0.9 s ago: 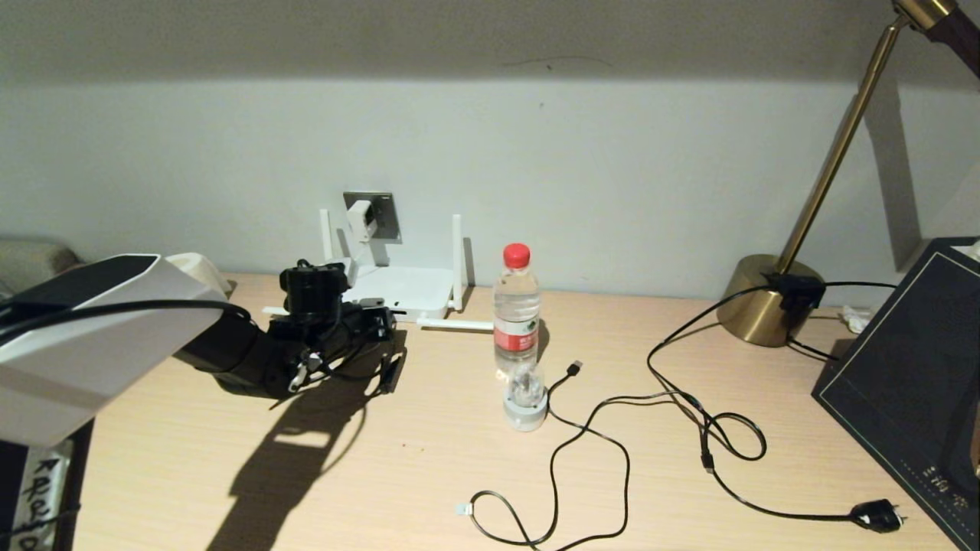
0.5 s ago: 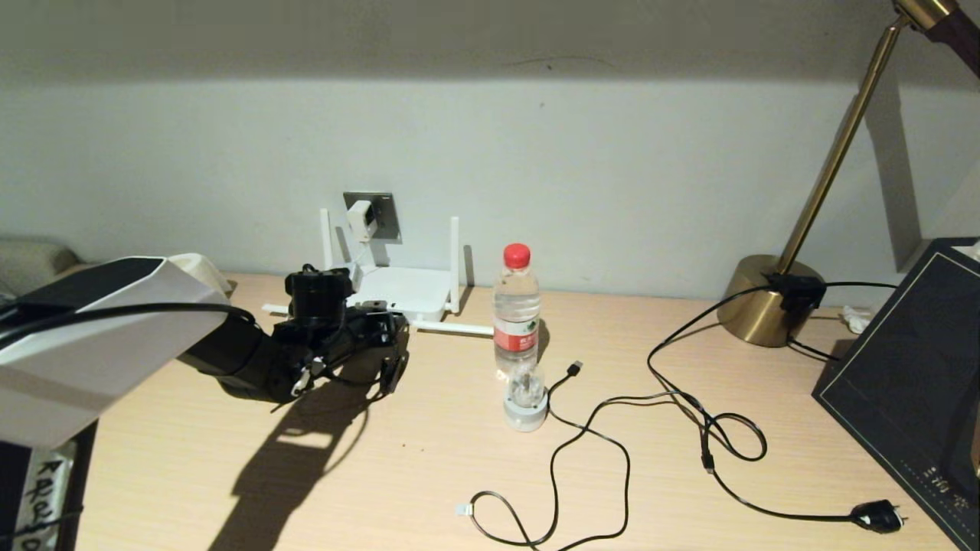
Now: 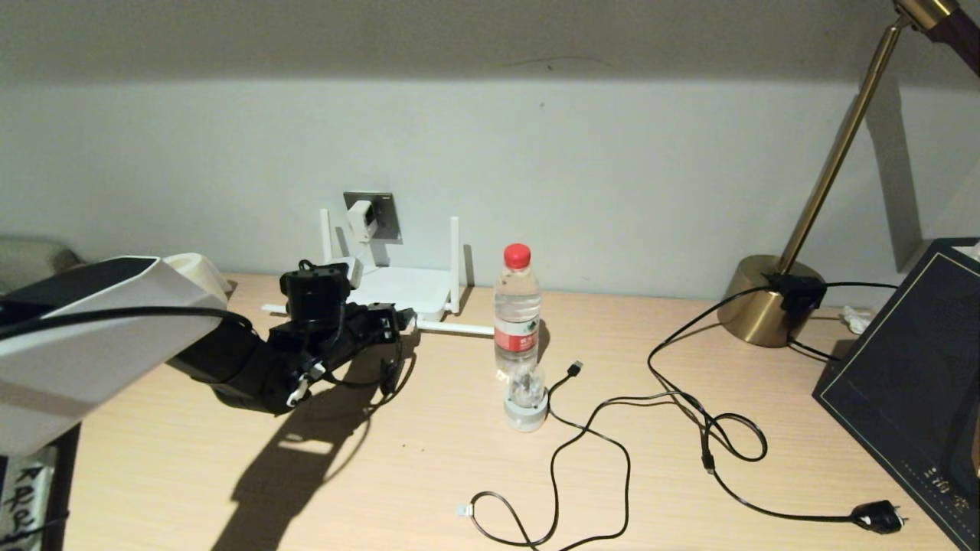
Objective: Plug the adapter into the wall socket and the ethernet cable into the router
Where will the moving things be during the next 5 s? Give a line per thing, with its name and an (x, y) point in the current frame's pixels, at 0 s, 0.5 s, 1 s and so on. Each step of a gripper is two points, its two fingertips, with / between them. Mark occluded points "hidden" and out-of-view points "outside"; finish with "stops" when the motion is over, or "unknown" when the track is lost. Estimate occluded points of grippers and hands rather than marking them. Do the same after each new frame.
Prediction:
robot's left gripper: (368, 309)/(416, 309) (388, 298)/(411, 299) (384, 297)/(385, 297) (303, 432)/(305, 433) outside outside outside outside outside outside outside

